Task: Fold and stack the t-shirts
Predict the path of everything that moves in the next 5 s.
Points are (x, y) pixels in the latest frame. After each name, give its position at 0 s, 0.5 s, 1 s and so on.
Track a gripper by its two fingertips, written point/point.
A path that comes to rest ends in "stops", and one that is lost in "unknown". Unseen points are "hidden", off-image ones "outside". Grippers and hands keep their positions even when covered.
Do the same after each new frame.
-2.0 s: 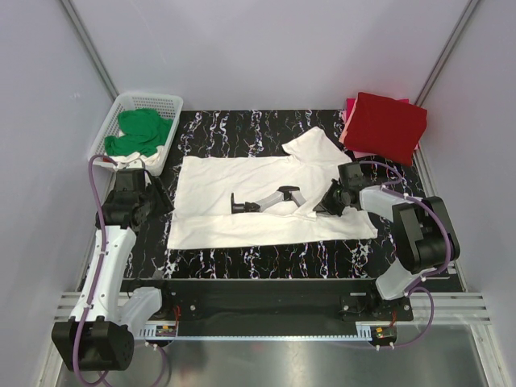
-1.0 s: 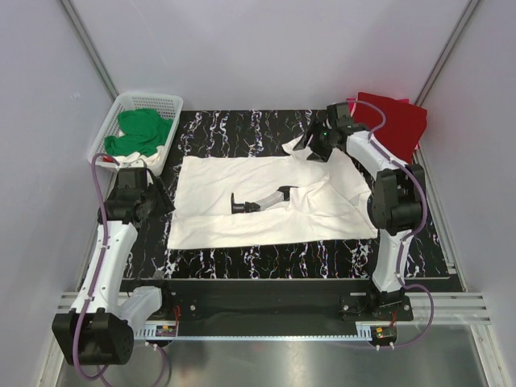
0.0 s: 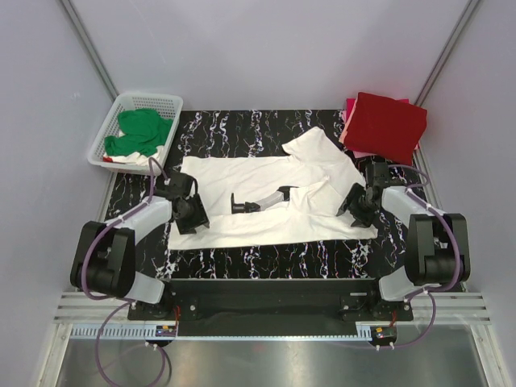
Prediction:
robot's left gripper: (195, 232)/(208, 226) (191, 247)/(203, 238) (180, 228)/(201, 216) (178, 174)/(194, 167) (185, 166)/(200, 161) (192, 165)/(193, 165) (182, 171)/(182, 171) (177, 181)/(177, 181) (183, 179)/(183, 179) stops
robot's right gripper: (339, 215)/(352, 224) (348, 226)/(360, 240) (362, 206)/(375, 221) (338, 208)/(351, 220) (335, 210)/(348, 220) (334, 211)/(347, 220) (334, 202)/(348, 214) (316, 134)/(333, 142) (307, 130)/(320, 135) (306, 131)/(315, 134) (303, 135)/(307, 136)

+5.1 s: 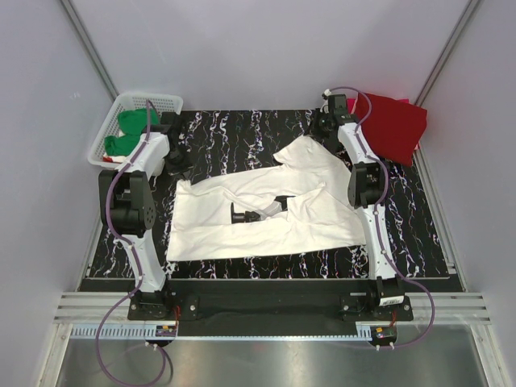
white t-shirt with robot arm print: (274, 207) (274, 208) (274, 208) (274, 207) (273, 207) (272, 207) (271, 209) (271, 214) stops
robot's left gripper: (186, 179)/(187, 179) (185, 176)/(185, 176) (185, 173)/(185, 173) (180, 168)/(180, 168) (178, 152)/(178, 152) (182, 160)/(182, 160) (180, 172)/(180, 172) (177, 185)/(177, 185) (175, 192)/(175, 192) (162, 201)/(182, 193) (190, 200)/(207, 196)
robot's right gripper: (304, 136)/(305, 136) (305, 142)/(305, 142) (311, 133)/(311, 133) (322, 145)/(322, 145) (339, 137)/(339, 137) (336, 133)/(336, 133) (336, 160)/(336, 160) (342, 178)/(342, 178) (355, 196)/(355, 196) (353, 204)/(369, 216) (328, 212)/(342, 225)

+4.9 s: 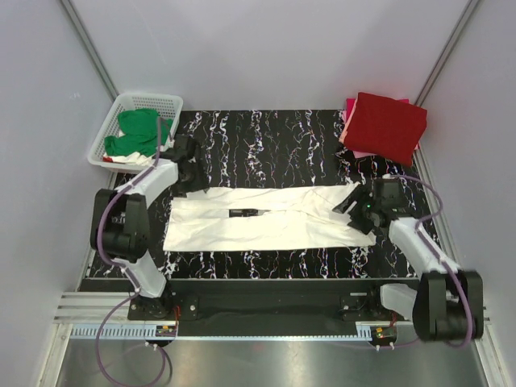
robot's left gripper: (186, 196)/(204, 191) (194, 214)/(211, 210) (250, 267)/(266, 263) (275, 284)/(296, 283) (235, 177)/(250, 172) (241, 166)/(251, 163) (242, 165)/(251, 162) (249, 165)/(251, 164) (278, 168)/(281, 167) (281, 171)/(294, 173) (259, 144)/(273, 143)
robot's right gripper: (334, 209)/(348, 223) (304, 176)/(318, 186) (271, 148)/(283, 157) (263, 143)/(277, 151) (294, 131)/(314, 139) (306, 231)/(321, 238) (303, 225)/(317, 231) stops

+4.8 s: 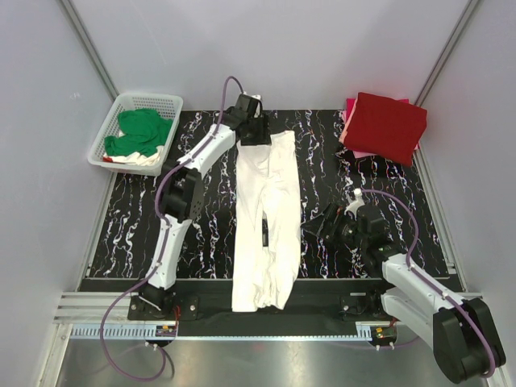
white t-shirt with robot arm print: (267, 219) (267, 219) (267, 219) (267, 219) (267, 219) (266, 219) (269, 203) (271, 190) stops
robot's left gripper: (257, 145)/(271, 144) (266, 154)/(280, 152) (287, 157)/(301, 156) (280, 161)/(296, 162) (231, 210)/(249, 210) (242, 205)/(257, 205) (241, 185)/(255, 184) (231, 158)/(247, 156) (226, 202)/(244, 202) (216, 254)/(231, 251) (227, 261)/(241, 258)
robot's right gripper: (302, 226)/(316, 233) (301, 225)/(316, 231) (301, 225)/(315, 232) (301, 226)/(316, 234) (302, 261)/(318, 270) (285, 206)/(299, 210) (286, 174)/(296, 177) (279, 160)/(297, 166) (303, 206)/(318, 212) (307, 247)/(318, 254) (303, 254)/(310, 259)

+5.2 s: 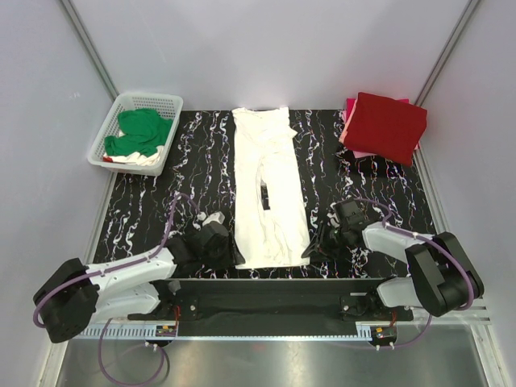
white t-shirt with robot arm print: (271, 190) (271, 194) (272, 203) (270, 189) (268, 177) (268, 174) (268, 173) (268, 173) (268, 173) (268, 165) (268, 162)
robot's left gripper: (232, 263)/(244, 260) (243, 267)/(243, 267) (240, 273)/(240, 273) (234, 239)/(234, 239) (233, 201)/(233, 201) (235, 183)/(235, 183) (233, 177)/(237, 176) (221, 158)/(234, 154) (235, 177)/(245, 175) (241, 164)/(251, 162) (218, 178)/(233, 174)
robot's right gripper: (303, 256)/(307, 259) (308, 260)/(308, 260) (313, 266)/(313, 266) (305, 241)/(305, 241) (301, 196)/(301, 196) (297, 184)/(297, 184) (292, 173)/(295, 174) (296, 149)/(309, 156) (293, 175)/(296, 177) (284, 158)/(292, 163) (294, 168)/(307, 175)

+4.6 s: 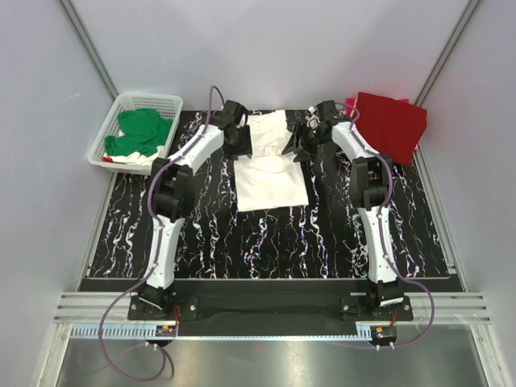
white t-shirt with robot arm print: (268, 162) (268, 162) (268, 162) (268, 162) (268, 162) (268, 177) (275, 204) (282, 219) (282, 215) (280, 206) (278, 198)
robot's left gripper: (237, 159)/(250, 157) (217, 196)/(232, 192) (223, 215)/(239, 208) (234, 211)/(247, 203) (244, 209)/(244, 209) (245, 218)/(246, 218) (243, 255)/(243, 255) (247, 269)/(247, 269) (241, 240)/(242, 240) (240, 201)/(240, 200) (237, 162)/(250, 158)
robot's right gripper: (283, 154)/(294, 161) (298, 183)/(309, 188) (299, 204)/(310, 210) (298, 201)/(306, 205) (302, 203)/(302, 203) (306, 212)/(306, 212) (315, 242)/(315, 242) (324, 260)/(324, 260) (323, 239)/(323, 239) (318, 202)/(318, 202) (298, 161)/(316, 172)

